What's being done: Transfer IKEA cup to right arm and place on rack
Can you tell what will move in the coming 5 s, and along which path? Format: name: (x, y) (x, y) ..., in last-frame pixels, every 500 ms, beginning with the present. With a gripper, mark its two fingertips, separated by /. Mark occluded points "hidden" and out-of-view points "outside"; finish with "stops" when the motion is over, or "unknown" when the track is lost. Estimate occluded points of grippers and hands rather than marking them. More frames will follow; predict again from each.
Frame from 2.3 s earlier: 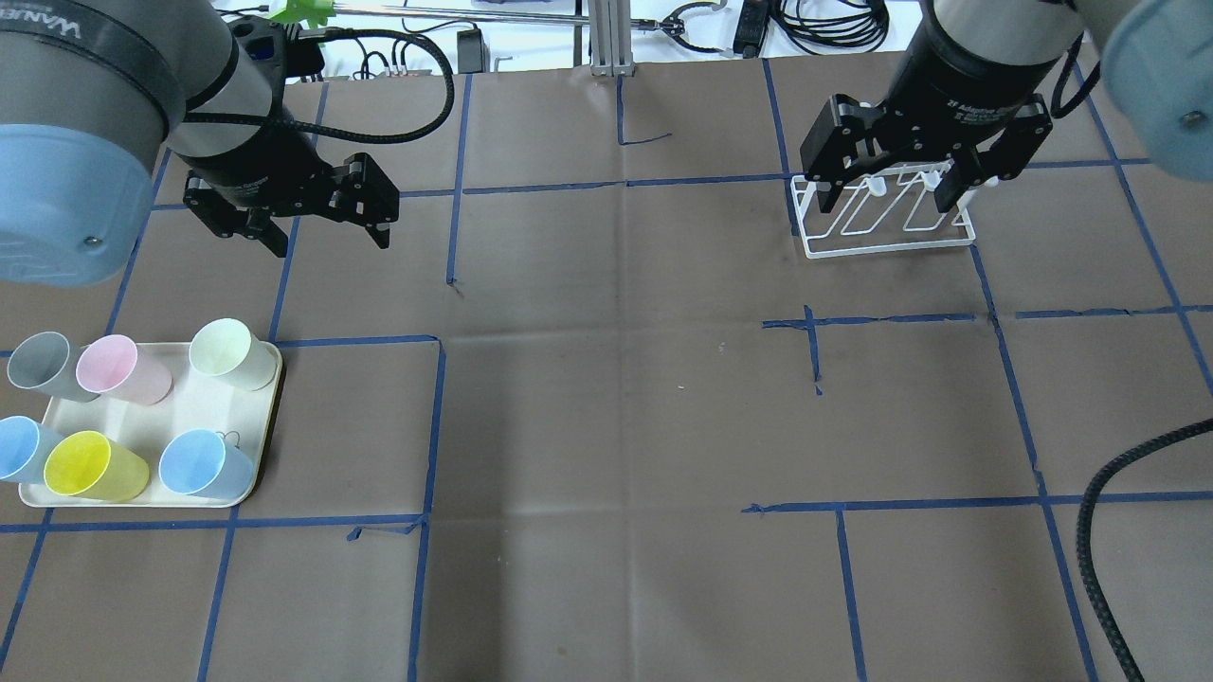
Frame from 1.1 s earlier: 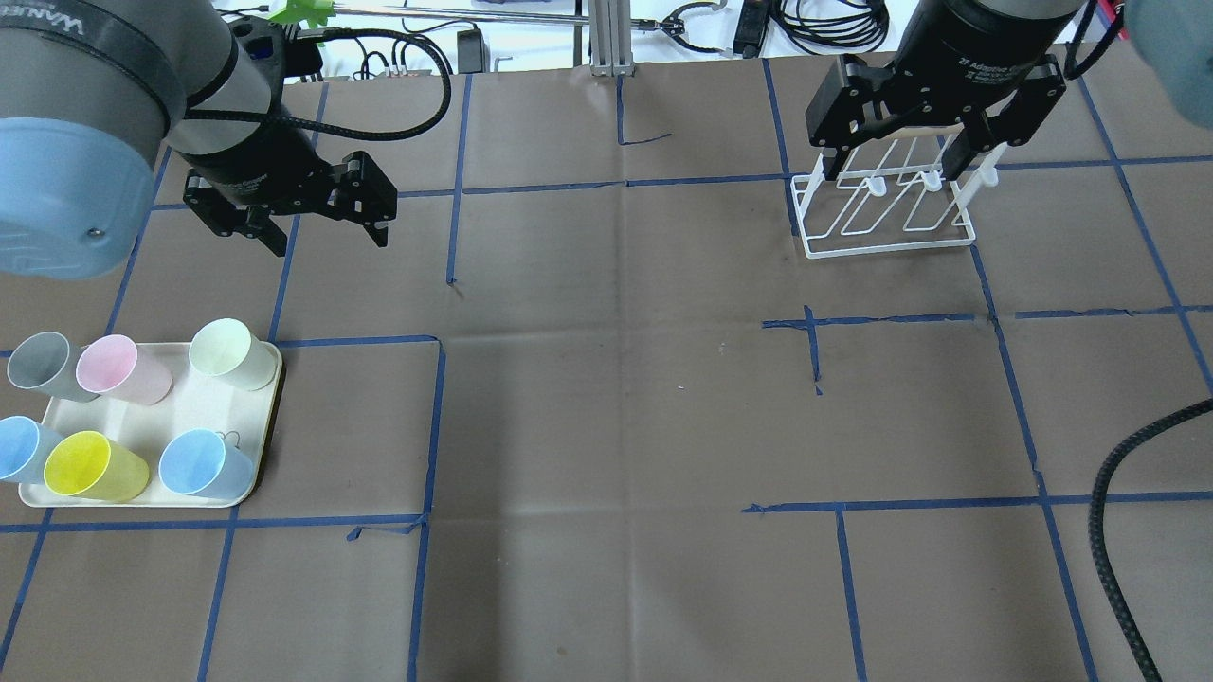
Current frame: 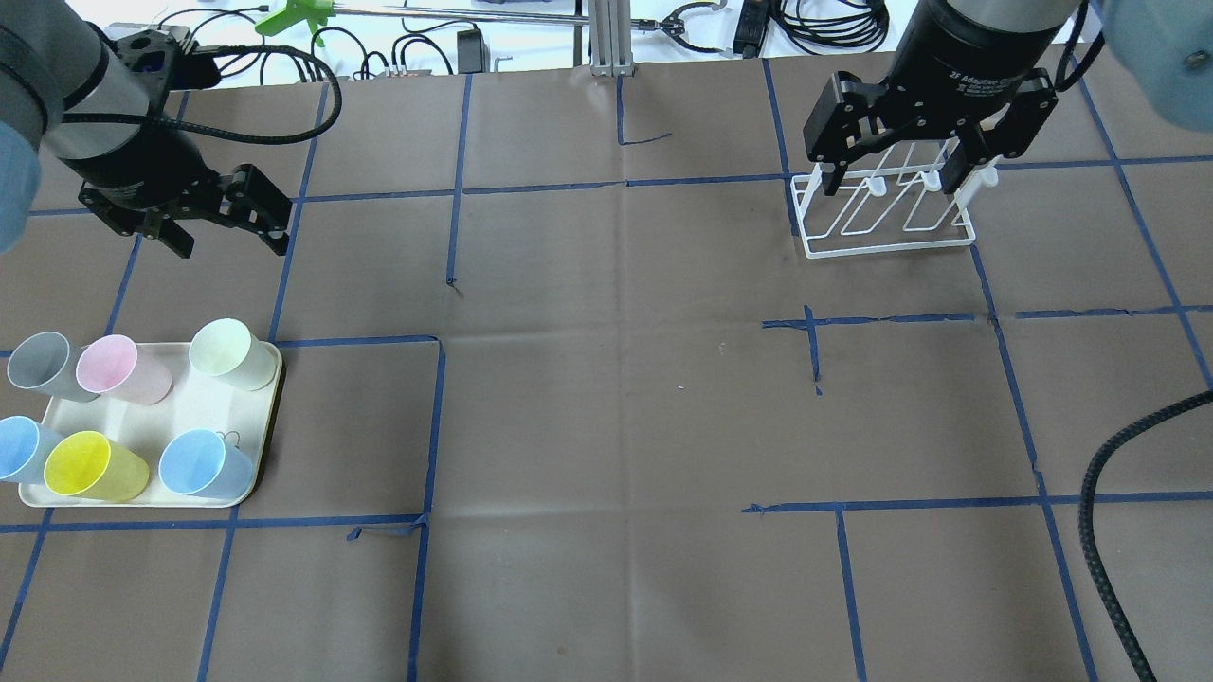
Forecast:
off-white cup: (231, 354) (231, 354) (231, 354) (231, 354) (231, 354) (231, 358) (206, 347) (169, 306) (189, 244) (317, 181) (417, 163)
robot's left gripper: (194, 250)/(282, 247) (122, 296)/(201, 297) (156, 334)/(229, 330) (214, 335)/(281, 332) (224, 347)/(288, 345) (230, 365)/(276, 362) (236, 357)/(238, 356) (167, 294)/(169, 294) (199, 232)/(201, 231) (326, 172)/(328, 172) (471, 140)/(472, 140)
robot's right gripper: (830, 189)/(937, 188) (831, 193)/(939, 192) (829, 195)/(936, 194) (828, 197)/(934, 196) (826, 201)/(931, 200) (823, 207)/(926, 206) (824, 211)/(927, 210) (825, 217)/(929, 215) (825, 219)/(928, 217) stops

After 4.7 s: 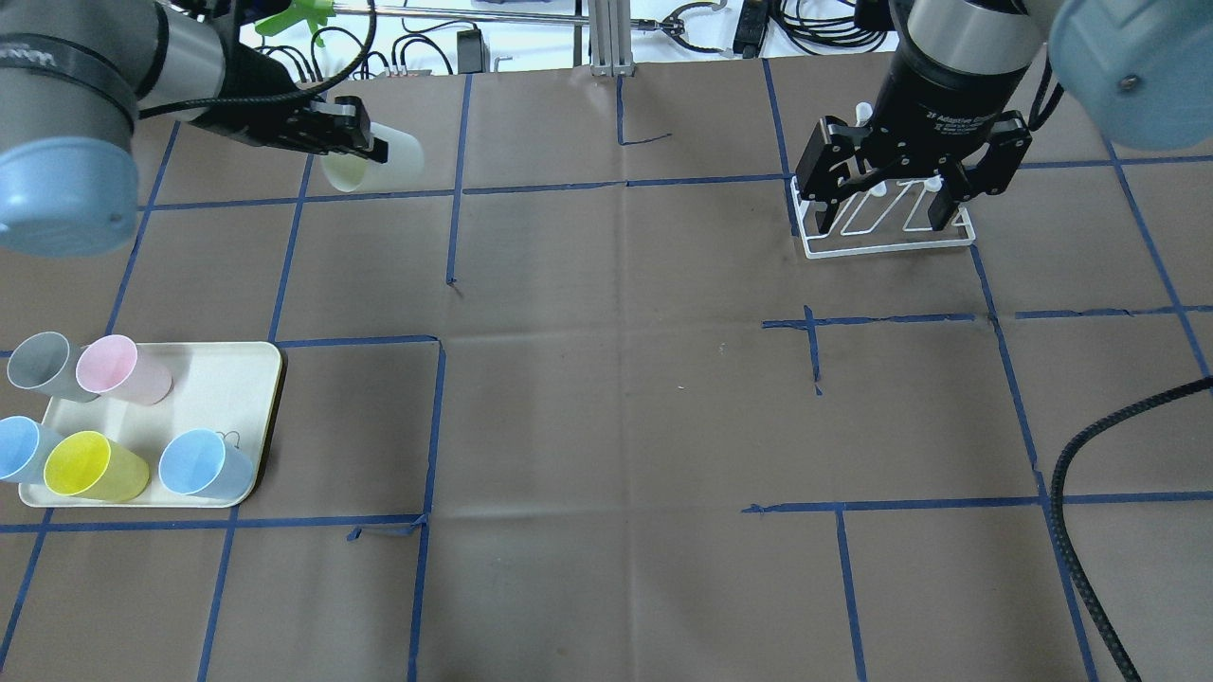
off-white cup: (372, 159) (447, 165) (523, 171) (548, 183) (553, 191) (559, 193) stops
robot's left gripper: (384, 152)/(386, 152) (514, 155)/(516, 155) (550, 182)/(551, 182) (558, 198)/(560, 198) (561, 200)/(563, 201) (570, 204)/(572, 204) stops
robot's right gripper: (824, 227)/(927, 225) (820, 227)/(922, 227) (778, 204)/(875, 209) (713, 153)/(797, 190) (697, 60)/(745, 146) (709, 105)/(722, 194) (709, 134)/(712, 217) (684, 174)/(692, 252) (647, 150)/(660, 231) (611, 173)/(628, 252) (604, 161)/(621, 241)

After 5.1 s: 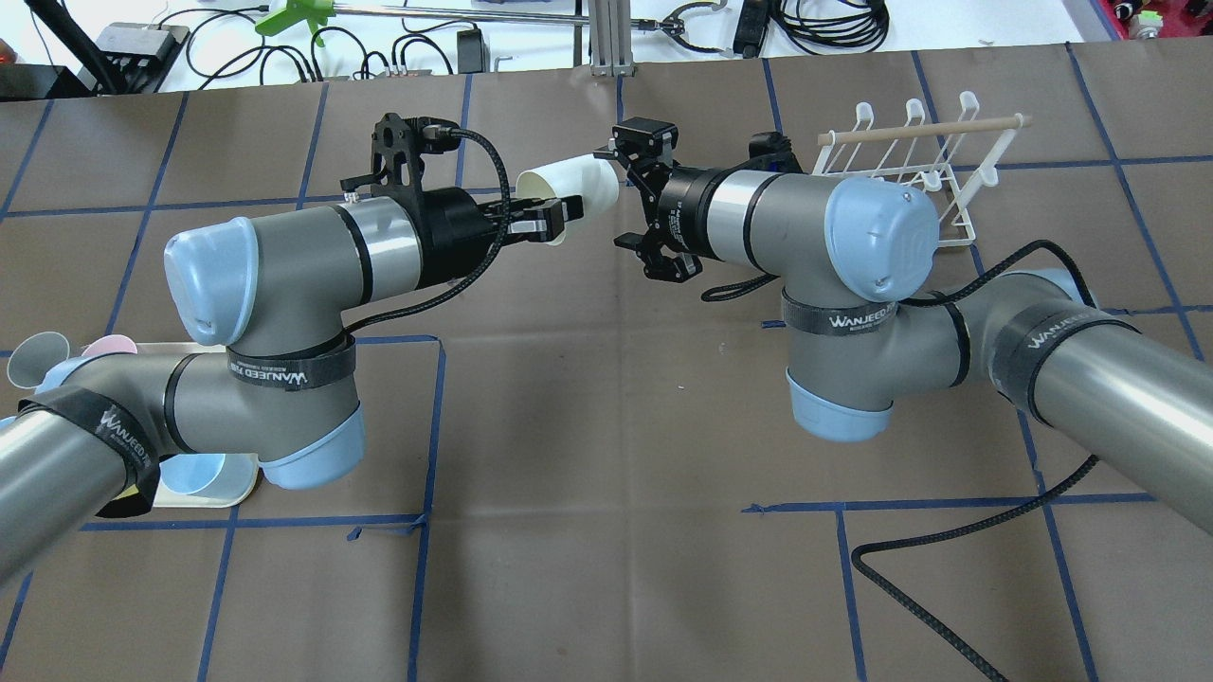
off-white cup: (569, 193) (569, 193) (569, 193) (569, 193) (568, 194) (566, 196) (565, 197) (565, 197) (566, 197) (580, 189) (645, 151)
robot's left gripper: (579, 204)/(580, 204) (579, 203)/(581, 203) (579, 203)/(581, 203) (579, 203)/(581, 203) (580, 203)/(582, 203) (580, 203)/(582, 204) (580, 203)/(582, 204) (574, 203)/(585, 203) (547, 200)/(591, 198) (496, 214)/(559, 209) (401, 267)/(470, 248)
robot's right gripper: (603, 156)/(620, 236) (594, 157)/(613, 237) (576, 151)/(595, 230) (569, 145)/(589, 224) (569, 146)/(589, 225) (567, 159)/(582, 216) (566, 159)/(581, 216) (566, 159)/(581, 216) (566, 159)/(582, 216) (576, 154)/(591, 211) (645, 111)/(660, 167)

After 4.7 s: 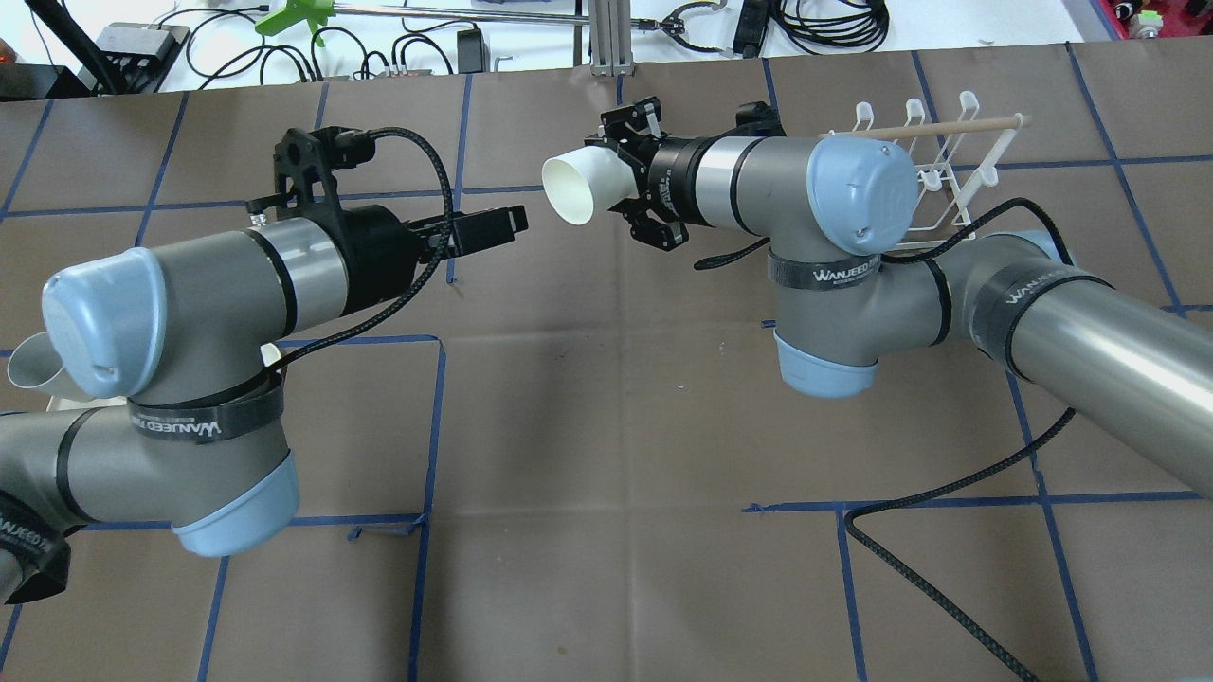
off-white cup: (591, 182) (679, 130) (750, 91) (818, 53) (869, 25) (877, 22) (885, 18) (888, 29) (890, 46) (889, 58) (882, 68)
robot's left gripper: (457, 227)/(522, 217) (382, 289)/(452, 266) (339, 338)/(416, 307) (286, 353)/(374, 323) (254, 332)/(352, 312) (252, 298)/(353, 283) (260, 272)/(359, 259) (249, 273)/(346, 268) (145, 327)/(235, 323) (85, 418)/(173, 407) (113, 456)/(196, 443)
robot's right gripper: (594, 143)/(608, 200) (678, 89)/(697, 142) (758, 42)/(793, 79) outside/(885, 4) outside outside (856, 4)/(909, 7) (867, 16)/(919, 20) (863, 39)/(914, 42) (859, 46)/(909, 50) (854, 55)/(903, 58)

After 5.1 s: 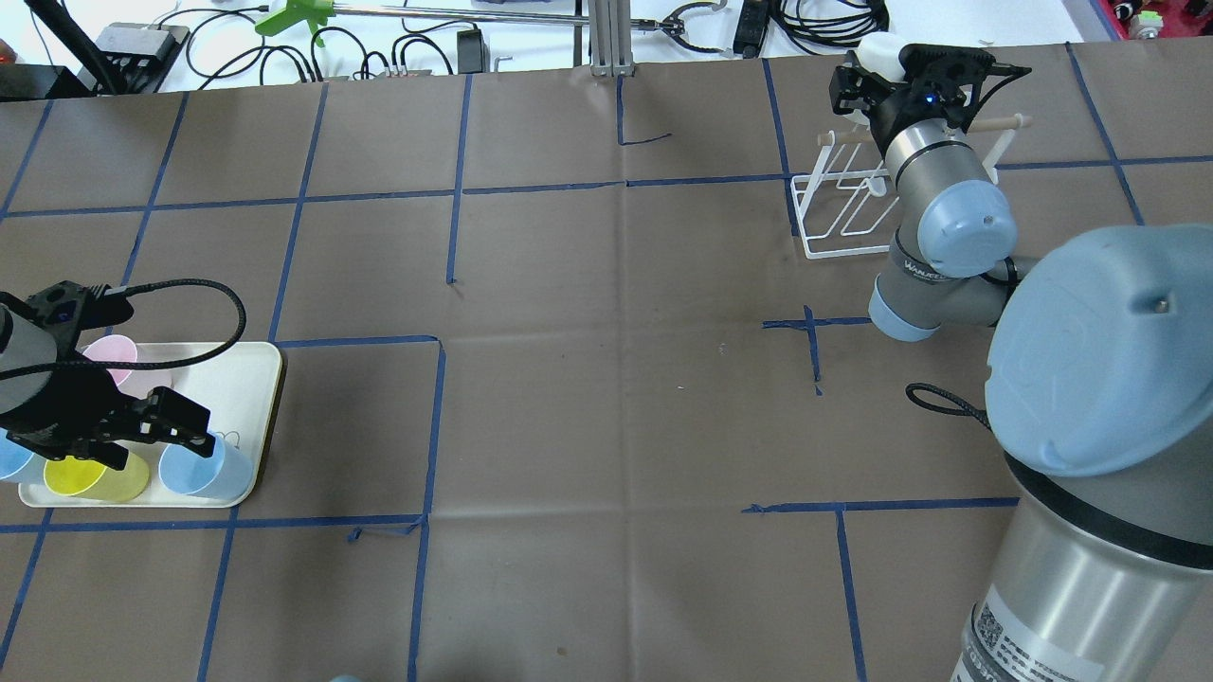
off-white cup: (879, 70) (866, 93) (856, 120) (854, 135) (859, 133) (859, 133) (859, 133) hidden hidden (859, 133) (859, 133)
light blue cup: (205, 464) (205, 464) (205, 464) (202, 465) (185, 459) (139, 401) (102, 300) (152, 208) (269, 145) (390, 117) (467, 140)
robot's left gripper: (127, 459)/(208, 447) (176, 476)/(250, 465) (193, 481)/(264, 471) (189, 486)/(253, 478) (204, 472)/(213, 471) (171, 404)/(174, 404) (117, 292)/(120, 292) (169, 195)/(171, 195) (291, 136)/(293, 136) (413, 120)/(415, 121) (489, 170)/(491, 171)
robot's right gripper: (852, 57)/(902, 61) (845, 70)/(894, 73) (831, 72)/(899, 77) (838, 54)/(908, 58) (852, 1)/(929, 6) outside outside/(826, 5) (720, 9)/(756, 68) (690, 35)/(712, 109) (652, 67)/(671, 143) (644, 76)/(663, 152)

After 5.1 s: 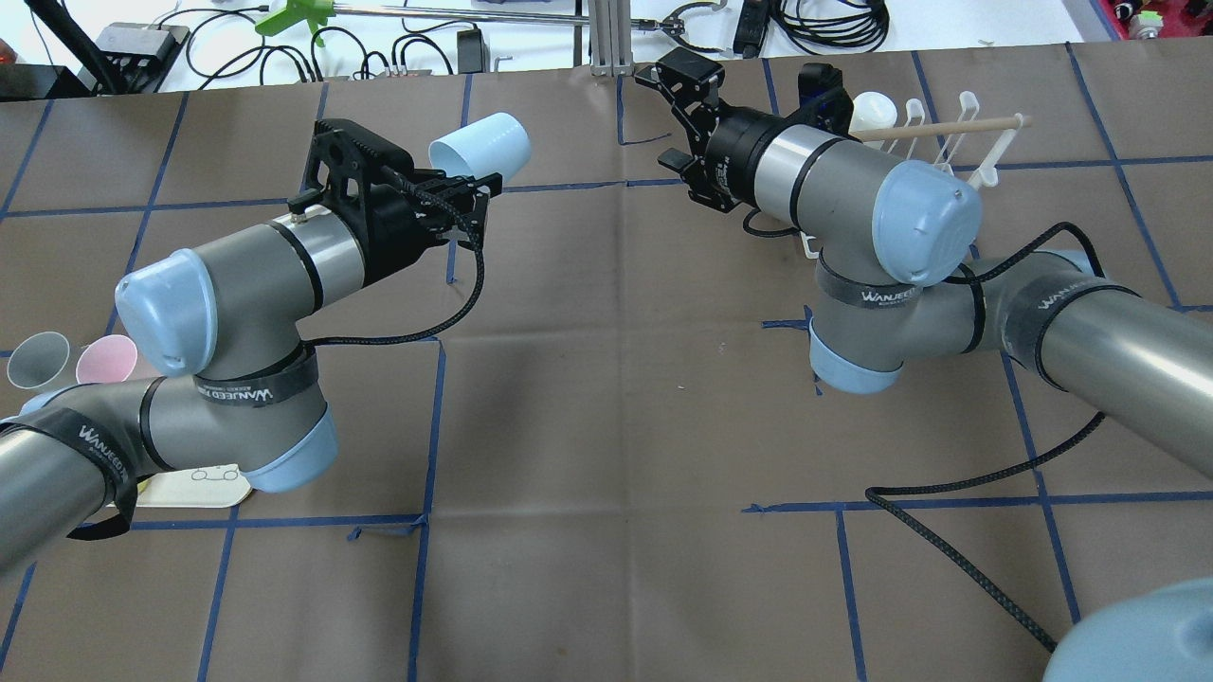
light blue cup: (479, 150) (508, 161) (546, 164) (571, 166) stops
robot's left gripper: (497, 177)/(499, 178) (526, 188)/(528, 188) (566, 196)/(568, 197) (590, 191)/(593, 192) (592, 191)/(594, 192) (591, 190)/(593, 191) (592, 191)/(594, 192) (593, 193)/(595, 194) (593, 193)/(595, 194) (583, 186)/(600, 193) (539, 184)/(609, 211)
robot's right gripper: (644, 78)/(664, 153) (643, 88)/(659, 165) (619, 102)/(635, 178) (598, 126)/(617, 198) (594, 130)/(613, 202) (588, 127)/(605, 200) (580, 125)/(597, 198) (571, 127)/(589, 200) (569, 136)/(583, 193) stops

